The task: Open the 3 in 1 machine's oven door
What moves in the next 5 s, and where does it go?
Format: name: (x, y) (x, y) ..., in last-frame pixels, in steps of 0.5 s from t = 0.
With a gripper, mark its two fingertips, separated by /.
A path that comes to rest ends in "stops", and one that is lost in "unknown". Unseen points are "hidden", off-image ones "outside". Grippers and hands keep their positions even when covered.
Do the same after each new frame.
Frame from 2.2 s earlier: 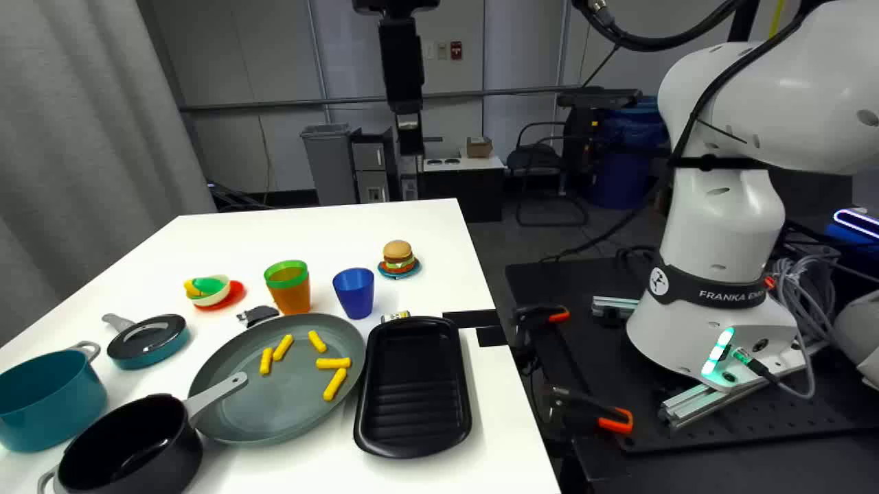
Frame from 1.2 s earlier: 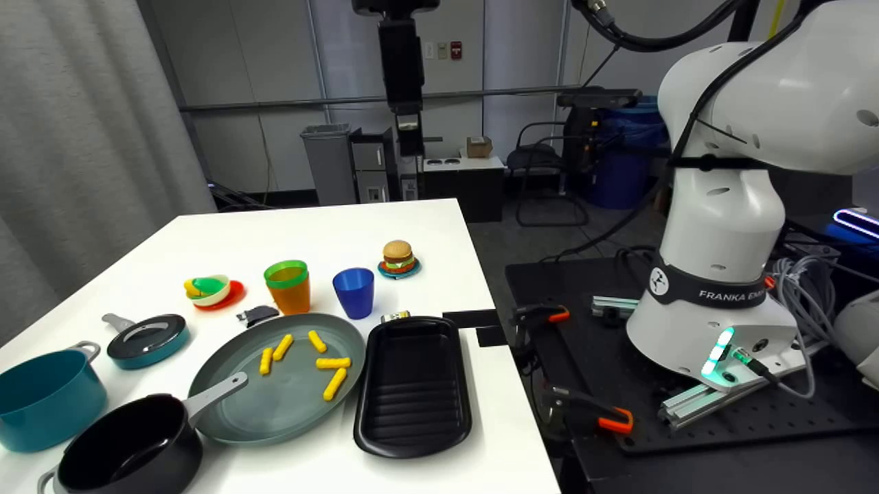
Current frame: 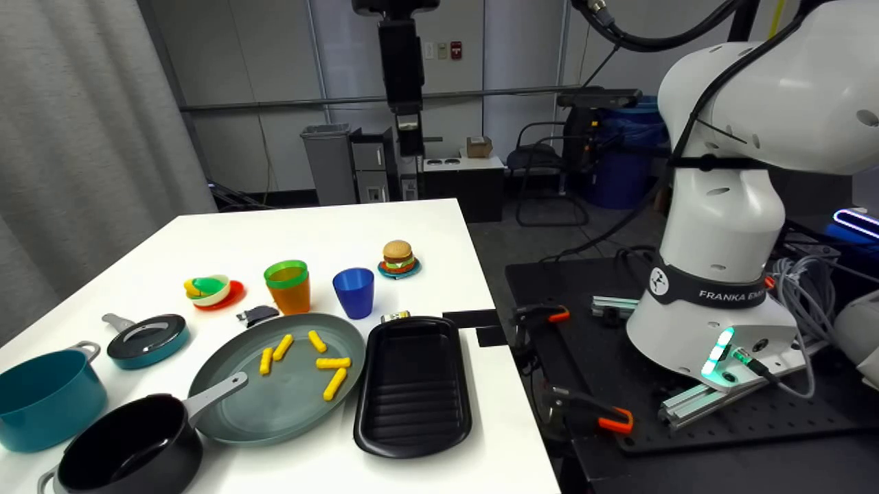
gripper: (412, 132)/(412, 153) (411, 133)/(412, 154) (399, 136)/(397, 158) (369, 146)/(365, 169) (337, 161)/(329, 189) (288, 182)/(274, 217) (233, 206)/(201, 248) (179, 244)/(124, 300) (146, 281)/(72, 352) (132, 289)/(51, 362) (124, 308)/(39, 386)

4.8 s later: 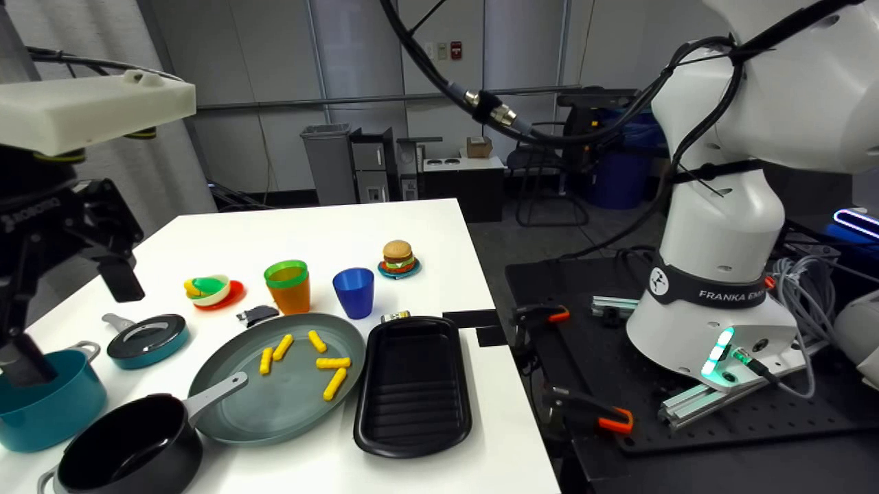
gripper: (129, 299)/(46, 375) (113, 326)/(23, 413) (100, 348)/(4, 446) (89, 367)/outside (71, 395)/outside (61, 426)/outside (44, 454)/outside (48, 459)/outside (55, 466)/outside (51, 466)/outside (53, 463)/outside

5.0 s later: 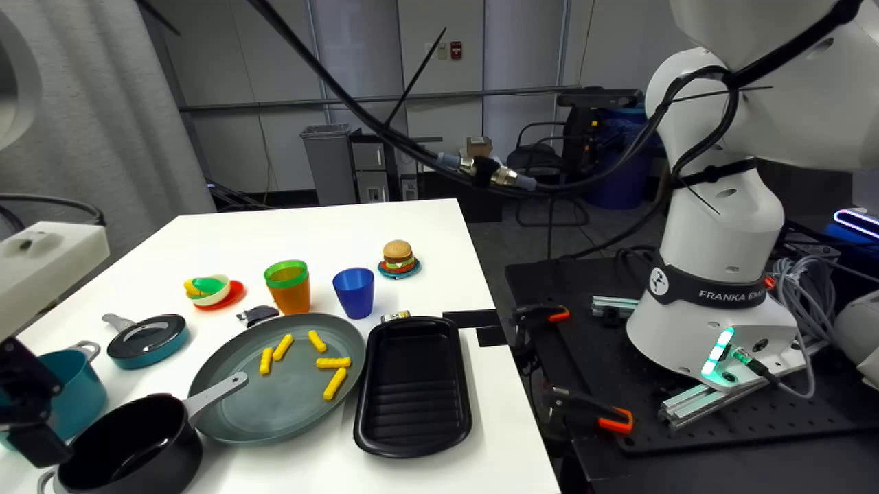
gripper: (53, 463)/outside (77, 478)/outside (90, 477)/outside (85, 467)/outside (105, 451)/outside (125, 436)/outside (120, 469)/outside (125, 488)/outside outside outside outside

